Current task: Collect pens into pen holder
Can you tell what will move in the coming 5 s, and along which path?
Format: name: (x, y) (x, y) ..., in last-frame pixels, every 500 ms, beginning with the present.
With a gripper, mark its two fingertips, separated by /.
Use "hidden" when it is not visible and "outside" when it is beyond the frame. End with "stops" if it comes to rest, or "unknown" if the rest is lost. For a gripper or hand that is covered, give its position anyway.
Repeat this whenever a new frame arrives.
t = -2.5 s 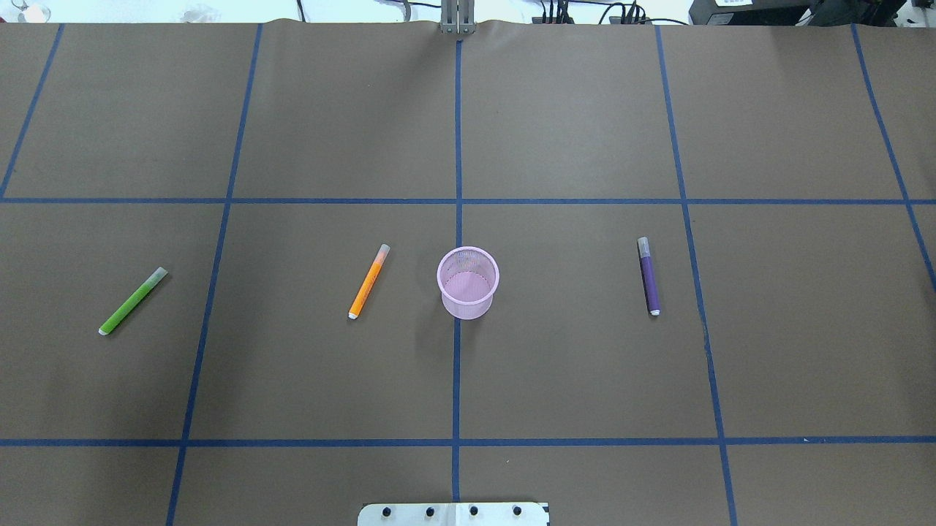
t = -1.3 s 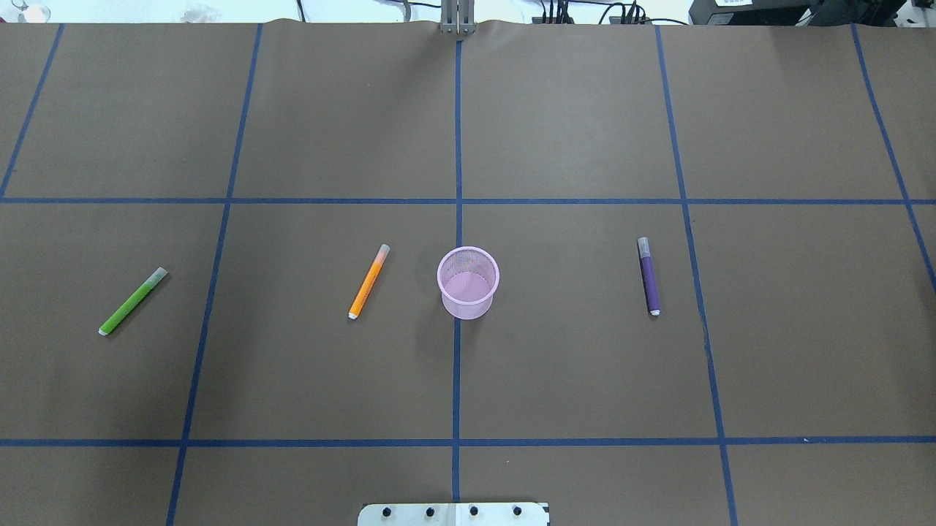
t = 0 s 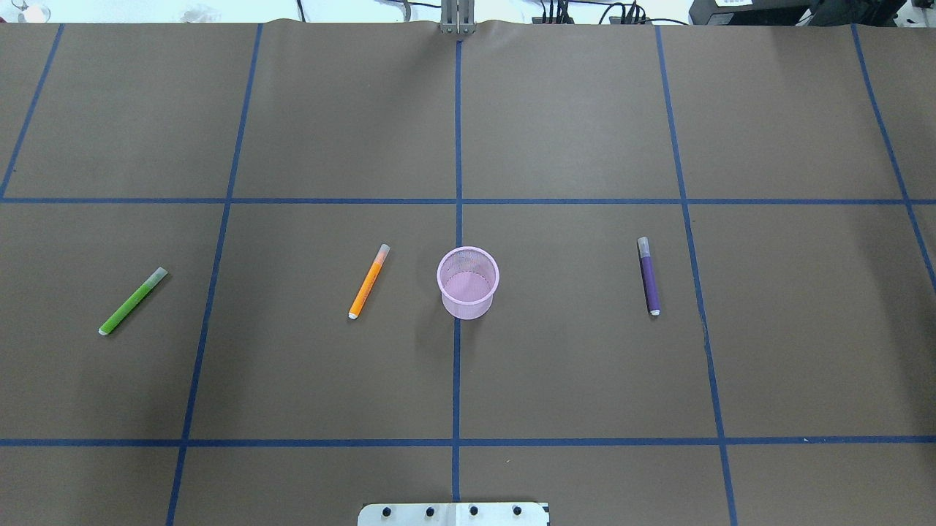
yellow pen: hidden hidden (663, 178) (610, 197) (540, 221) (480, 247) (460, 273) (471, 272) stops
robot's left gripper: outside outside/(5, 236) (22, 223)/(66, 245) (40, 219)/(80, 249) (49, 218)/(88, 248) (60, 224)/(99, 253) (91, 239)/(129, 269) (117, 271)/(146, 305) (125, 269)/(151, 300) (132, 271)/(154, 295) (136, 275)/(151, 293)
robot's right gripper: outside (903, 186)/(912, 186) (719, 148)/(730, 151) (539, 173)/(550, 178) (496, 198)/(507, 202) (486, 220)/(498, 224) (464, 216)/(518, 232) (493, 207)/(551, 225) (523, 197)/(579, 216) (537, 195)/(590, 214) (539, 192)/(592, 211)

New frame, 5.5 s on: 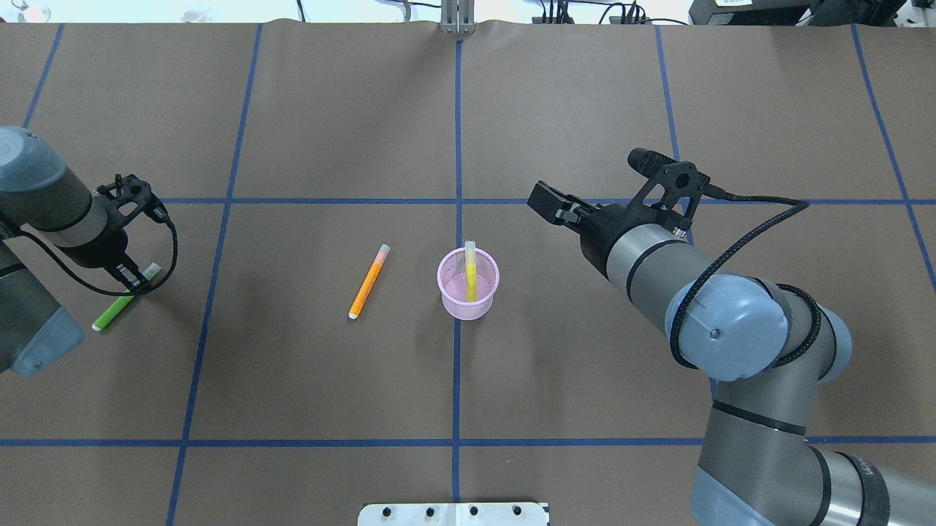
green pen: (126, 297) (149, 285) (246, 238) (379, 218) (444, 201) hidden hidden hidden (481, 288) stops
robot's left gripper: (138, 281)/(147, 291) (157, 275)/(162, 281) (254, 225)/(261, 231) (393, 201)/(401, 208) (455, 179)/(464, 188) (488, 214)/(496, 223) (499, 232)/(507, 241) (489, 231)/(504, 245) (464, 220)/(508, 256) (366, 216)/(415, 250) (289, 215)/(339, 236)
robot's right gripper: (540, 189)/(593, 210) (556, 174)/(608, 196) (649, 153)/(703, 169) (725, 157)/(779, 165) (734, 156)/(788, 164) (735, 156)/(789, 165) (735, 157)/(789, 166) (734, 155)/(788, 165) (733, 155)/(787, 166) (703, 190)/(756, 200) (649, 251)/(697, 255)

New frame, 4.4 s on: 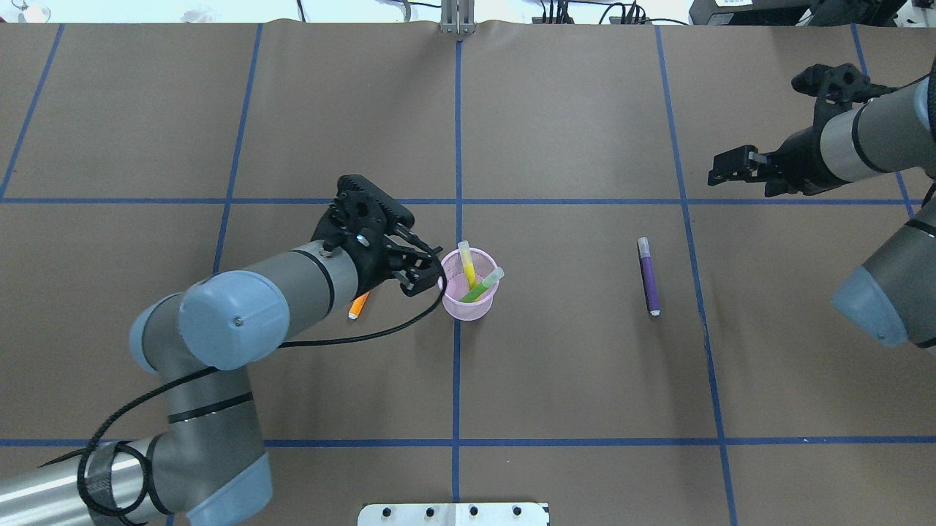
purple pen: (649, 276) (649, 276) (649, 276) (649, 276) (649, 276) (649, 276) (647, 276) (646, 276) (628, 268) (584, 247) (539, 226)
robot's left gripper: (395, 215)/(443, 252) (304, 217)/(353, 241) (271, 214)/(320, 231) stops
robot's right gripper: (713, 178)/(766, 188) (667, 234)/(715, 240) (627, 270)/(670, 271) (631, 266)/(668, 263) (631, 263)/(660, 260) (633, 263)/(658, 262) (634, 265)/(658, 263) (641, 267)/(653, 266) (628, 250)/(637, 249) (579, 227)/(589, 230) (518, 206)/(528, 210)

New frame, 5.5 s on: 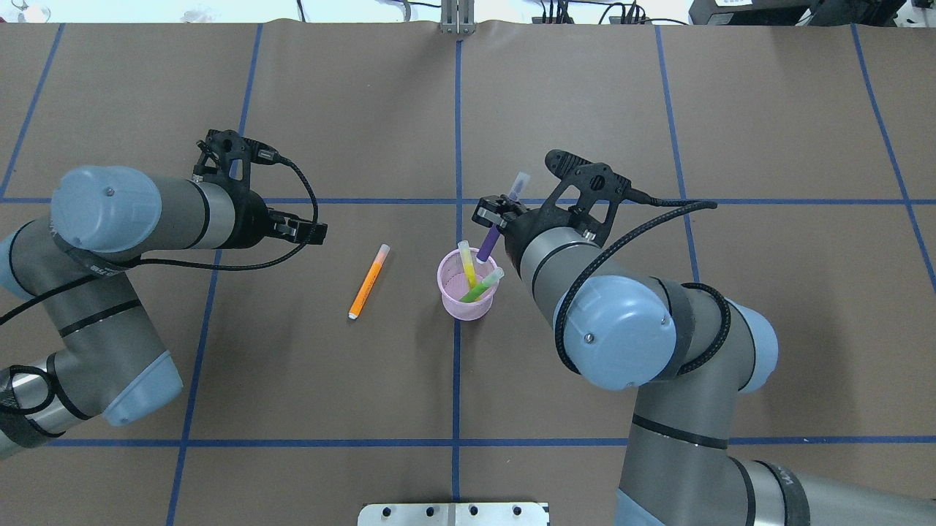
purple pen: (502, 218) (495, 237) (481, 249) (476, 269) (474, 282) stops
robot's left gripper: (276, 216)/(325, 231) (276, 216)/(325, 232) (276, 216)/(325, 232) (279, 217)/(328, 232) (309, 212)/(359, 227) (332, 222)/(380, 243) (333, 242)/(377, 263) (351, 248)/(395, 267) (354, 252)/(395, 269) (356, 259)/(391, 274) (369, 267)/(379, 271)
robot's right gripper: (503, 204)/(513, 208) (495, 225)/(505, 228) (481, 237)/(491, 240) (474, 242)/(497, 248) (466, 233)/(522, 245) (535, 231)/(592, 240) (611, 257)/(667, 262) (643, 250)/(698, 253) (652, 244)/(707, 245) stops

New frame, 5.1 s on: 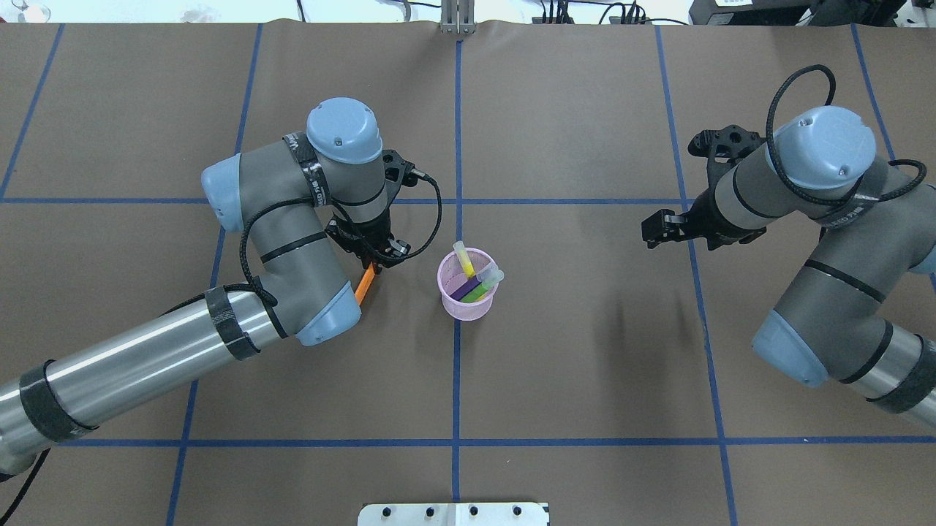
orange pen: (366, 281) (380, 242) (417, 234) (457, 231) (471, 244) (474, 267) (474, 271) stops
robot's left gripper: (371, 266)/(379, 270) (384, 231)/(393, 234) (419, 187)/(430, 190) (458, 210)/(468, 213) (471, 225)/(482, 228) (475, 227)/(487, 230) (453, 217)/(508, 233) (395, 165)/(454, 179) (178, 120)/(232, 141) outside/(14, 170) outside
robot's right gripper: (652, 243)/(707, 245) (658, 236)/(713, 237) (661, 231)/(716, 233) (661, 230)/(717, 232) (662, 230)/(718, 232) (662, 230)/(718, 233) (663, 228)/(719, 231) (689, 199)/(746, 202) (799, 159)/(854, 157) outside outside

